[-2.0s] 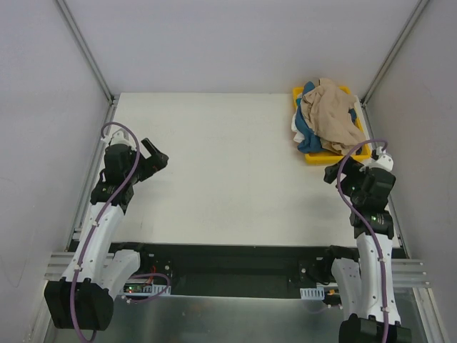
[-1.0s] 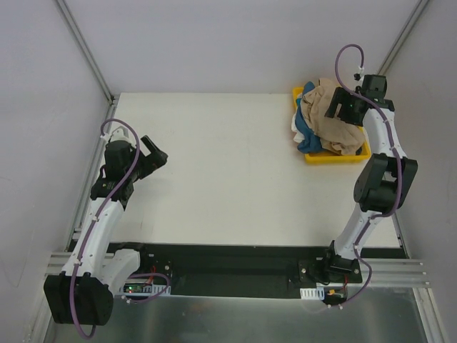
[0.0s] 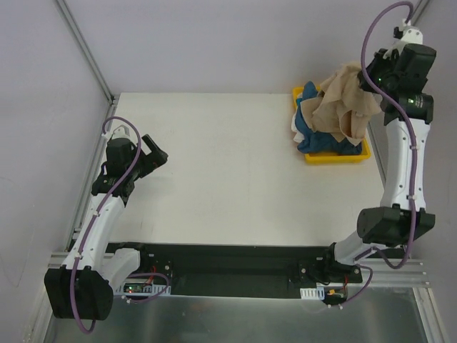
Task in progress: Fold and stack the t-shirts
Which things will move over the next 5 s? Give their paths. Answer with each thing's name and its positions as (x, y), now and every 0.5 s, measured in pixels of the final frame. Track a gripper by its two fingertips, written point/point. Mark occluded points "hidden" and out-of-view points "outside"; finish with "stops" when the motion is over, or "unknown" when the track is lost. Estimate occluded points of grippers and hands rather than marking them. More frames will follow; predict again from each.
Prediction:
tan t-shirt: (341, 106) (321, 111) (252, 171) (240, 199) (247, 202) (247, 202) (247, 202) (242, 203) (239, 204) (237, 201) (232, 196)
robot's left gripper: (145, 166)/(166, 154) (145, 166)/(166, 154) (143, 166)/(163, 153) (142, 171)/(162, 157) (182, 190)/(201, 179) (201, 187)/(212, 181) (210, 183)/(211, 183) (203, 180)/(204, 180) (199, 180)/(200, 180) (198, 181)/(199, 181) (192, 174)/(192, 174)
robot's right gripper: (361, 74)/(361, 74) (306, 62)/(306, 62) (269, 107)/(269, 107) (296, 156)/(321, 154) (280, 166)/(304, 162) (280, 172)/(304, 170) (281, 173)/(305, 172) (281, 174)/(305, 173) (275, 179)/(297, 178) (282, 179)/(284, 179) (282, 159)/(282, 159)

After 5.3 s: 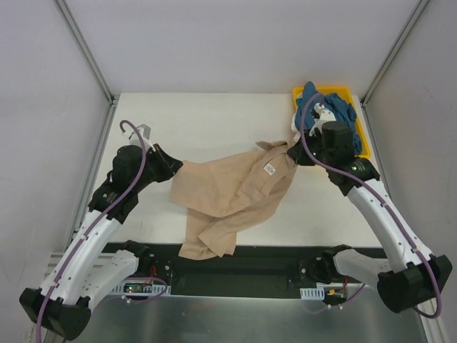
tan t-shirt: (230, 193) (226, 187) (223, 158) (216, 102) (216, 114) (222, 166) (223, 169) (223, 169) (221, 171) (209, 180) (202, 186)
robot's left gripper: (181, 162)/(181, 162) (167, 152)/(167, 152) (155, 125)/(156, 125) (140, 36)/(140, 36) (148, 129)/(148, 129) (174, 211)/(187, 195) (172, 164)/(188, 148) (184, 141)/(199, 127) (180, 162)/(196, 148) (163, 205)/(180, 188) (154, 180)/(173, 165)
robot's right gripper: (289, 151)/(289, 151) (298, 143)/(298, 143) (296, 106)/(296, 106) (283, 22)/(283, 22) (286, 114)/(287, 114) (286, 179)/(309, 181) (272, 179)/(294, 179) (258, 191)/(279, 193) (253, 189)/(274, 191) (246, 182)/(267, 181) (242, 156)/(259, 146)

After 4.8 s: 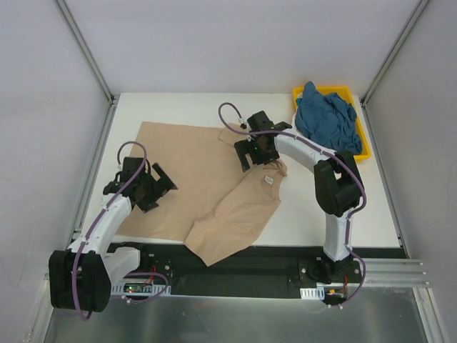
robot's left gripper: (157, 203)/(175, 187) (160, 183)/(179, 168) (163, 191)/(182, 176) (160, 196)/(179, 182) (155, 198)/(175, 184) (150, 201)/(170, 187) stops
robot's right gripper: (245, 170)/(265, 163) (241, 151)/(252, 144) (243, 151)/(251, 146) (247, 147)/(255, 142) (251, 143)/(258, 138) (259, 136)/(264, 133) (264, 125)/(275, 118) (233, 138)/(246, 127) (233, 149)/(242, 142) (242, 136)/(242, 136) (254, 94)/(274, 89)

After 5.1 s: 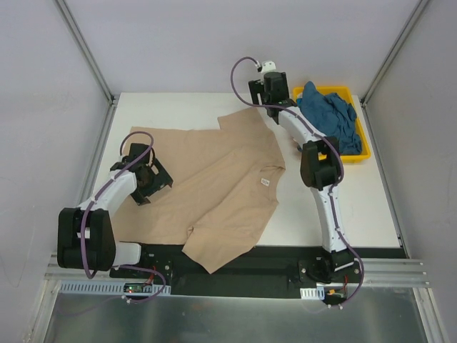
tan t-shirt: (199, 188) (199, 188) (199, 188) (205, 174) (213, 154) stops
robot's left gripper: (149, 200)/(169, 186) (152, 195)/(172, 180) (157, 196)/(176, 182) (164, 181)/(182, 167) (172, 161)/(189, 147) (151, 169)/(169, 153) (127, 220)/(138, 198) (125, 213)/(132, 198) (127, 202)/(127, 201) (128, 199)/(129, 198) (129, 194)/(129, 194)
robot's right gripper: (257, 96)/(277, 90) (241, 139)/(263, 133) (242, 191)/(263, 188) (255, 161)/(276, 162) (261, 140)/(280, 142) (261, 157)/(283, 153) (267, 182)/(289, 179) (264, 180)/(286, 178) (264, 182)/(285, 178) (249, 206)/(269, 196) (250, 225)/(264, 216)

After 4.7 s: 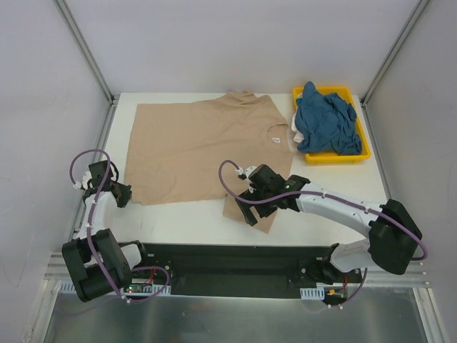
tan t-shirt: (213, 154) (213, 154) (214, 161) (215, 168) (216, 169) (217, 163) (217, 157) (217, 153) stops
robot's left gripper: (128, 196)/(128, 196) (129, 194)/(129, 194) (130, 198)/(130, 197) (123, 206)/(123, 205) (126, 202)/(126, 201) (131, 189)/(131, 188) (129, 173)/(129, 172) (130, 165)/(130, 164) (126, 169)/(133, 147) (128, 171)/(138, 149) (130, 178)/(141, 157)
robot's right gripper: (247, 220)/(266, 207) (253, 227)/(264, 220) (262, 239)/(262, 239) (261, 250)/(261, 250) (261, 236)/(261, 236) (265, 206)/(265, 206) (266, 170)/(266, 170) (269, 152)/(269, 152) (259, 150)/(278, 144) (248, 167)/(269, 164) (236, 176)/(256, 174)

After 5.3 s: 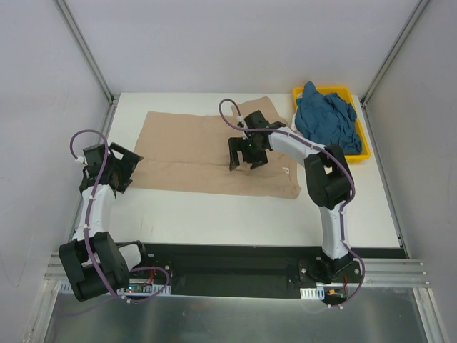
tan t-shirt: (217, 152) (217, 152) (217, 152) (217, 158) (214, 177) (211, 194) (211, 198) stops
robot's left gripper: (130, 178)/(141, 157) (131, 178)/(141, 157) (148, 161)/(161, 143) (148, 175)/(161, 157) (142, 201)/(155, 181) (136, 223)/(149, 200) (122, 195)/(135, 172) (121, 157)/(134, 139) (126, 153)/(136, 142) (129, 156)/(137, 149) (133, 154)/(135, 152)
robot's right gripper: (231, 169)/(250, 168) (220, 136)/(239, 134) (251, 175)/(272, 172) (255, 184)/(276, 181) (253, 209)/(275, 204) (257, 227)/(279, 221) (264, 192)/(288, 189) (252, 130)/(274, 129) (248, 127)/(267, 125) (244, 126)/(263, 126) (254, 132)/(262, 131)

